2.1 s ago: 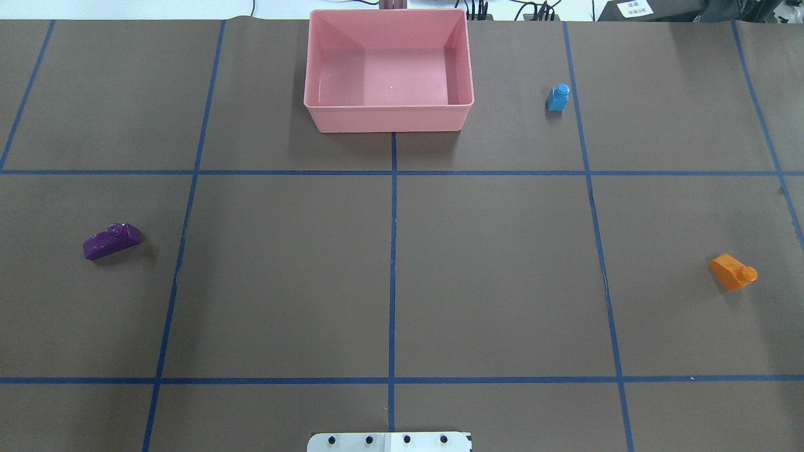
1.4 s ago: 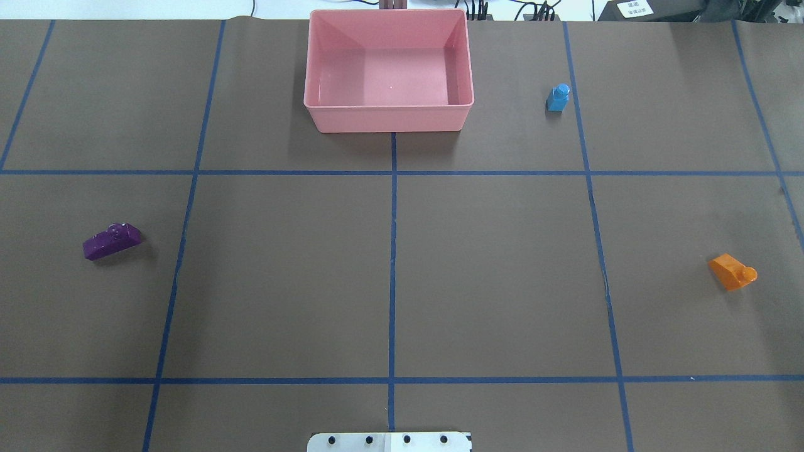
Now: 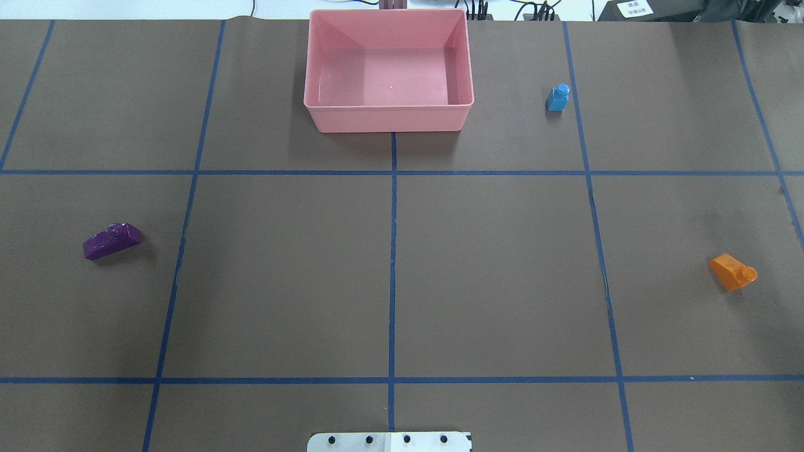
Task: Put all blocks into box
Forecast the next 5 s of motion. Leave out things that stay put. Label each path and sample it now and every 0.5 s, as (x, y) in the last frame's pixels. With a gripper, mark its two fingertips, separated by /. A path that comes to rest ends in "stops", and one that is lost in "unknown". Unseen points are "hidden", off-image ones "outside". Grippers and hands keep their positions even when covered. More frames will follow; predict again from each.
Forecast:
orange block: (732, 272) (732, 272) (732, 272) (732, 272) (732, 272) (726, 258) (686, 199) (605, 150) (524, 101) (443, 52) (431, 65)
robot's right gripper: outside (742, 225)/(782, 214) (732, 271)/(775, 259) (724, 285)/(762, 272) (723, 287)/(753, 275) (724, 278)/(738, 272) (678, 211)/(692, 206) (572, 115)/(588, 116) (460, 50)/(477, 53) (428, 50)/(445, 52) (412, 51)/(455, 54)

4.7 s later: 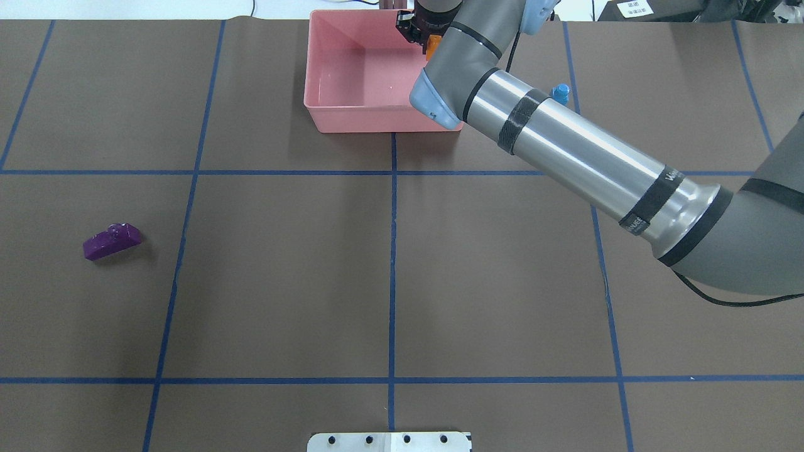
orange block: (436, 48) (428, 75) (422, 94) stops
purple block: (112, 241) (112, 241) (112, 241) (112, 241) (112, 241) (112, 241) (139, 217) (184, 178) (230, 140) (307, 59) (355, 45)
robot's left gripper: outside outside outside outside/(16, 216) (56, 205)/(73, 246) (105, 212)/(121, 249) (119, 223)/(128, 243) (140, 213)/(150, 225) (219, 140)/(235, 141) (303, 33)/(321, 28) (343, 36)/(360, 32)
robot's right gripper: (422, 54)/(447, 56) (411, 46)/(457, 50) (451, 52)/(502, 55) (563, 80)/(618, 76) (656, 113)/(712, 105) (686, 120)/(742, 111) (685, 117)/(741, 108) (683, 116)/(739, 108) (682, 116)/(738, 108) (676, 114)/(730, 105) (655, 102)/(704, 94)

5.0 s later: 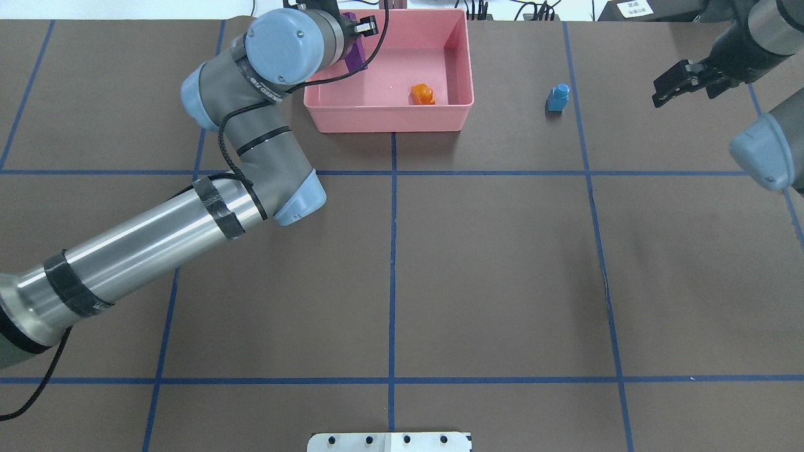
purple block: (353, 43) (377, 80) (388, 84) stops
small blue block: (558, 98) (558, 98) (558, 98) (558, 98) (558, 98) (558, 98) (554, 87) (521, 52) (464, 38) (436, 54) (432, 51)
robot's left gripper: (342, 33)/(359, 29) (349, 75)/(376, 71) (342, 80)/(386, 77) (294, 99)/(338, 106) (246, 111)/(289, 123) (242, 112)/(285, 125) (243, 114)/(285, 126) (244, 115)/(286, 128) (245, 116)/(288, 128) (244, 117)/(286, 130) (216, 146)/(257, 159)
robot's right gripper: (657, 103)/(707, 95) (632, 99)/(678, 91) (610, 86)/(655, 78) (574, 71)/(617, 66) (545, 84)/(586, 84) (538, 99)/(575, 99) (549, 94)/(564, 94) (512, 46)/(528, 50) (451, 20)/(466, 26) (428, 24)/(466, 37) (430, 25)/(480, 36)

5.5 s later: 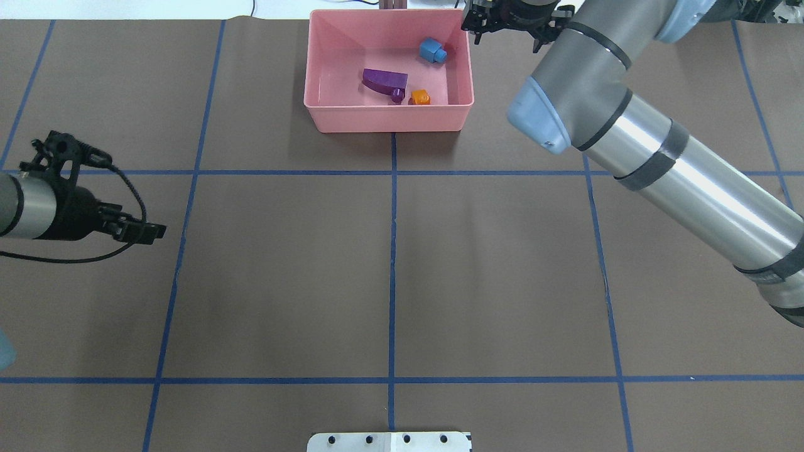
long blue block: hidden hidden hidden hidden hidden hidden hidden hidden hidden (58, 451) (120, 396)
robot's left gripper: (127, 208)/(167, 227) (53, 293)/(96, 309) (19, 386)/(67, 401) (0, 451)/outside outside outside outside outside outside outside (107, 380)/(125, 383)
robot's right gripper: (479, 38)/(532, 46) (515, 48)/(569, 54) (521, 42)/(576, 48) (522, 40)/(576, 46) (523, 37)/(578, 42) (523, 36)/(578, 40) (524, 36)/(579, 40) (524, 35)/(580, 39) (524, 35)/(580, 39) (531, 30)/(587, 34) (583, 34)/(639, 36)

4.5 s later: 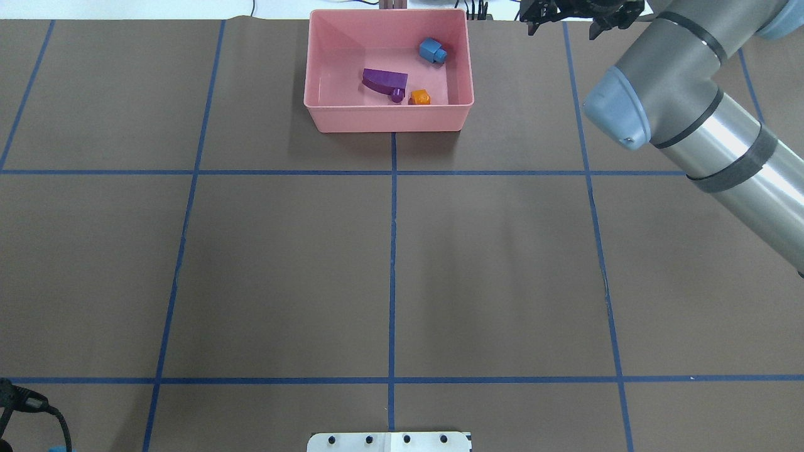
long blue block: (58, 451) (124, 388) (184, 288) (234, 206) (299, 108) (333, 46) (344, 28) (362, 71) (339, 79) stops
robot's left gripper: outside (113, 371)/(131, 374) (169, 271)/(186, 272) (232, 165)/(250, 163) (285, 78)/(304, 76) (323, 13)/(342, 10) (332, 1)/outside (321, 13)/(372, 11) (295, 40)/(346, 42) stops
robot's right gripper: (533, 30)/(589, 34) (590, 35)/(646, 37) (679, 59)/(736, 56) (766, 86)/outside outside outside outside outside outside outside outside

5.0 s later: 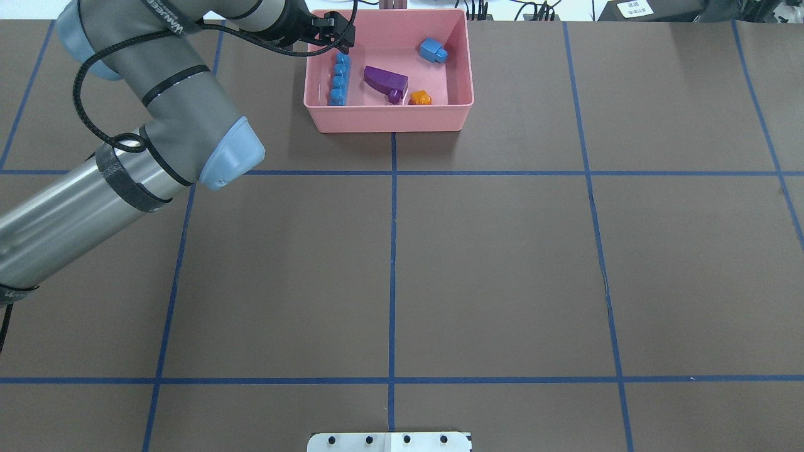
robot's left gripper: (294, 44)/(345, 46) (297, 40)/(349, 42) (300, 36)/(353, 38) (299, 36)/(352, 37) (299, 36)/(352, 38) (299, 37)/(353, 39) (301, 36)/(355, 38) (301, 41)/(354, 44) (266, 90)/(318, 96) (175, 140)/(222, 158) (46, 124)/(91, 155)

